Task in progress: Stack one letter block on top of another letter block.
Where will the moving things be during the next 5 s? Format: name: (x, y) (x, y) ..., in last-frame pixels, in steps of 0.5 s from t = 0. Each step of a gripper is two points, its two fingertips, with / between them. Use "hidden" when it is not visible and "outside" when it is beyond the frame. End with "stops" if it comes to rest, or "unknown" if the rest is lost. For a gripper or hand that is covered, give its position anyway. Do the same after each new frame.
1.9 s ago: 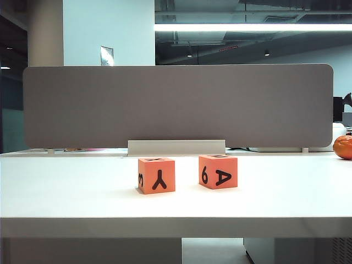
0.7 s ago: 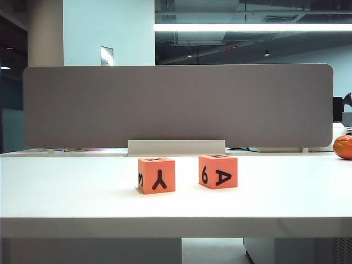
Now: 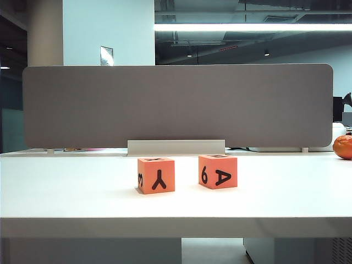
orange letter block marked Y and 3: (157, 175) (157, 175) (157, 175) (157, 175) (157, 175) (157, 175) (157, 175) (157, 175) (157, 175) (164, 150) (192, 130)
robot's left gripper: outside outside outside (23, 59)/(24, 58) (89, 99)/(91, 99) (123, 126)/(140, 120) (153, 130)/(167, 126) (153, 155)/(175, 158) (147, 175)/(167, 180) (156, 153)/(169, 153) (189, 125)/(203, 123)

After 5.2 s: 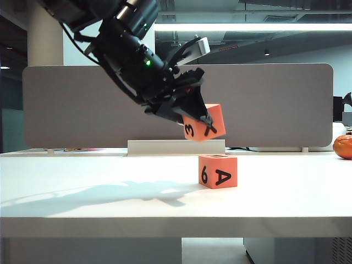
orange letter block marked Y and 3: (203, 123) (207, 113) (209, 130) (212, 137) (214, 141) (217, 142) stops
robot's left gripper: (193, 124)/(209, 123) (198, 116)/(215, 113) (200, 134)/(217, 132) (204, 143)/(220, 141) (205, 143)/(222, 142) (207, 144)/(225, 143) (198, 147)/(232, 146) (196, 130)/(228, 126) (182, 103)/(196, 102) (119, 63)/(121, 63) (90, 49)/(91, 49)

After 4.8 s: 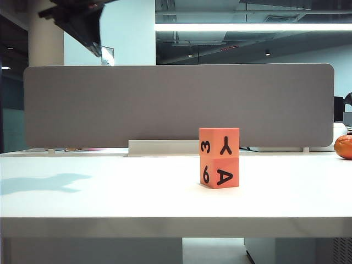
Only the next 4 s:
robot's left gripper: (99, 56)/(100, 56) (70, 40)/(71, 40) (33, 33)/(34, 33) (4, 31)/(5, 30) (2, 35)/(4, 34) outside outside outside outside

